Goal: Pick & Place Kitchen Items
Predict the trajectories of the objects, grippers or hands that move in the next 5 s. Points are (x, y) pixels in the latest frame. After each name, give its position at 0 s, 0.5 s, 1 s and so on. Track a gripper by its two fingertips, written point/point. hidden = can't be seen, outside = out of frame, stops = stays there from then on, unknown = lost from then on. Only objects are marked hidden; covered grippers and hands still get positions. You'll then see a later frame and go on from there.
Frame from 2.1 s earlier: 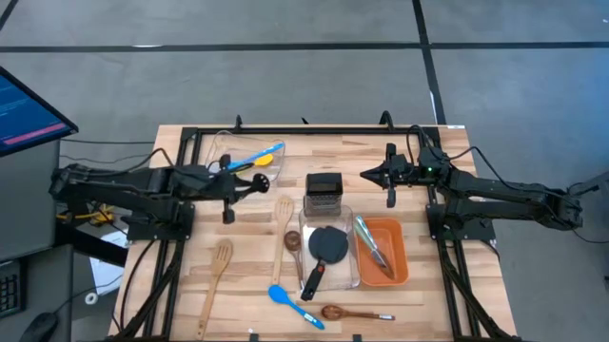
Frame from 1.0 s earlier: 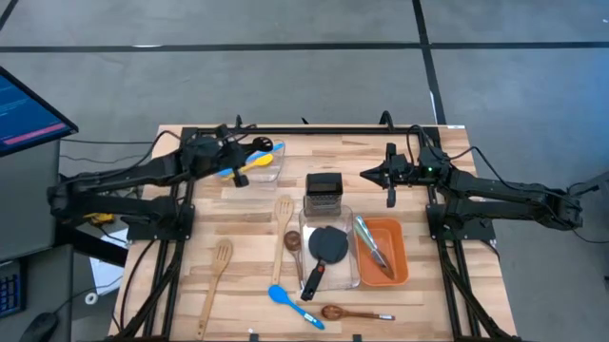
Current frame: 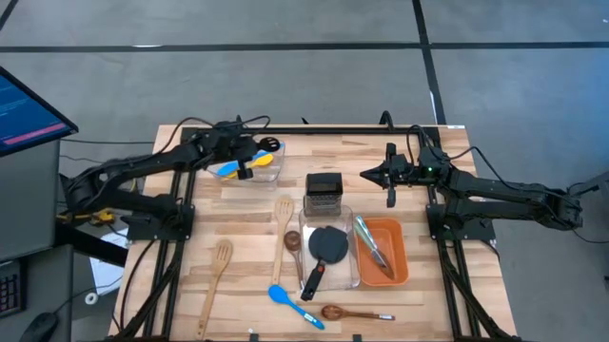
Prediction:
robot's left gripper: (260, 147)/(260, 148) (257, 149)/(258, 151) (253, 137)/(256, 146) (248, 141)/(249, 144) (249, 145)/(250, 146) (251, 146)/(251, 147) (251, 146)/(251, 147) (253, 149)/(253, 150) (258, 180)/(258, 181) (263, 176)/(263, 177) (265, 170)/(266, 171)

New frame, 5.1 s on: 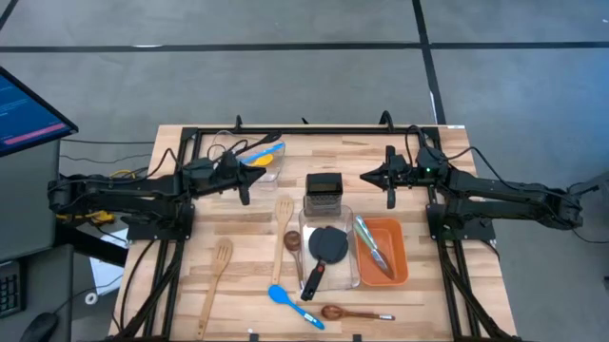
wooden slotted spoon: (215, 281) (215, 281) (215, 281) (215, 281) (215, 281) (215, 281) (215, 281) (215, 281) (215, 281) (215, 281) (223, 270)
robot's left gripper: (266, 170)/(267, 171) (271, 192)/(271, 193) (268, 218)/(268, 219) (269, 236)/(269, 236) (274, 245)/(274, 245) (260, 242)/(260, 242) (229, 278)/(229, 278) (220, 293)/(220, 293) (215, 287)/(215, 287) (211, 281)/(211, 281) (222, 265)/(222, 265)

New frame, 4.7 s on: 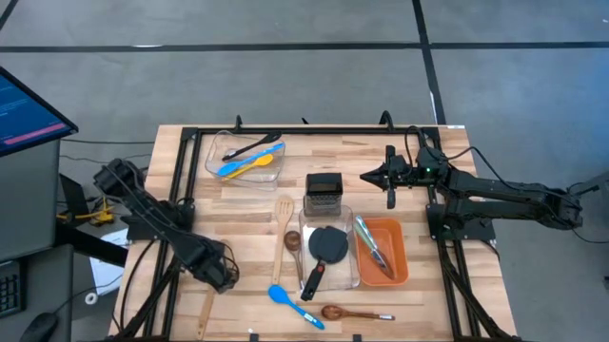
wooden slotted spoon: (215, 281) (233, 256) (241, 240) (241, 238) (241, 238) (241, 238) (241, 238) (241, 238) (240, 239) (242, 240) (246, 242)
robot's left gripper: (212, 277)/(212, 277) (232, 250)/(233, 250) (240, 235)/(240, 235) (241, 234)/(241, 234) (237, 229)/(238, 229) (240, 226)/(240, 226) (241, 219)/(241, 219) (240, 218)/(240, 218) (237, 208)/(237, 208) (254, 211)/(254, 211) (259, 215)/(259, 215)
robot's right gripper: (359, 176)/(359, 176) (359, 174)/(359, 174) (358, 177)/(358, 176) (343, 193)/(343, 193) (323, 209)/(323, 209) (324, 219)/(324, 219) (328, 225)/(328, 225) (336, 212)/(336, 212) (336, 220)/(336, 220) stops

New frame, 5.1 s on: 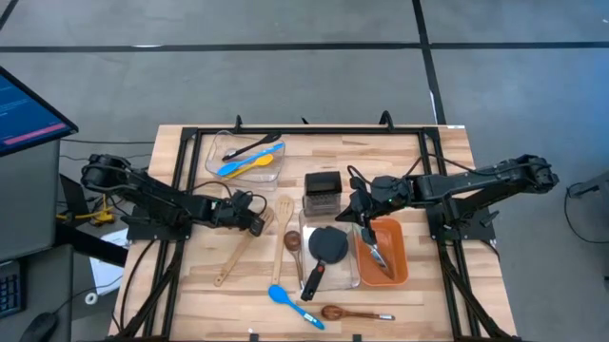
robot's left gripper: (259, 215)/(259, 215) (271, 220)/(271, 220) (274, 225)/(275, 226) (275, 219)/(275, 219) (279, 216)/(279, 216) (279, 234)/(279, 234) (279, 238)/(279, 238) (282, 238)/(283, 238) (280, 229)/(287, 231) (287, 241)/(294, 243) (293, 242)/(296, 243)

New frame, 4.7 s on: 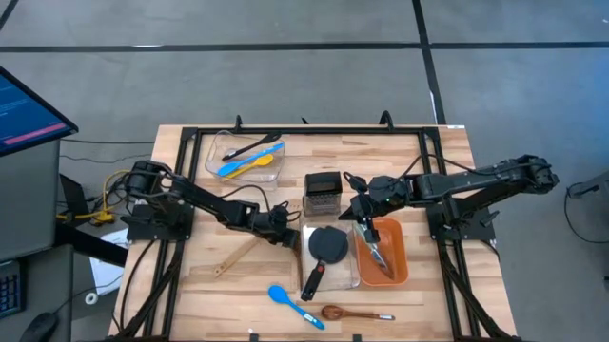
dark brown wooden spoon: (299, 257) (293, 262) (282, 235) (269, 201) (257, 171) (248, 162) (244, 158) (245, 159) (247, 164) (250, 171) (255, 173)
robot's left gripper: (291, 241)/(297, 243) (294, 244)/(295, 244) (294, 232)/(294, 232) (279, 192)/(279, 192) (254, 157)/(254, 157) (257, 147)/(257, 148) (262, 142)/(262, 142) (256, 146)/(257, 146) (260, 151)/(261, 152) (265, 158)/(265, 158) (266, 153)/(269, 158)

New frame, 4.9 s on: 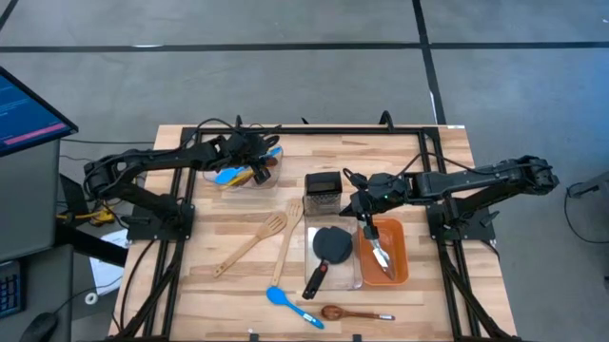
robot's left gripper: (267, 154)/(269, 158) (266, 147)/(269, 153) (262, 145)/(264, 148) (279, 199)/(279, 200) (282, 228)/(282, 229) (279, 234)/(279, 234) (262, 233)/(262, 233) (256, 231)/(256, 231) stops
robot's right gripper: (339, 215)/(339, 215) (339, 215)/(339, 215) (338, 214)/(338, 214) (338, 214)/(338, 214) (337, 214)/(337, 214) (329, 217)/(329, 217) (305, 223)/(305, 223) (291, 224)/(291, 224) (278, 228)/(278, 228) (275, 231)/(275, 231) (272, 228)/(272, 228)

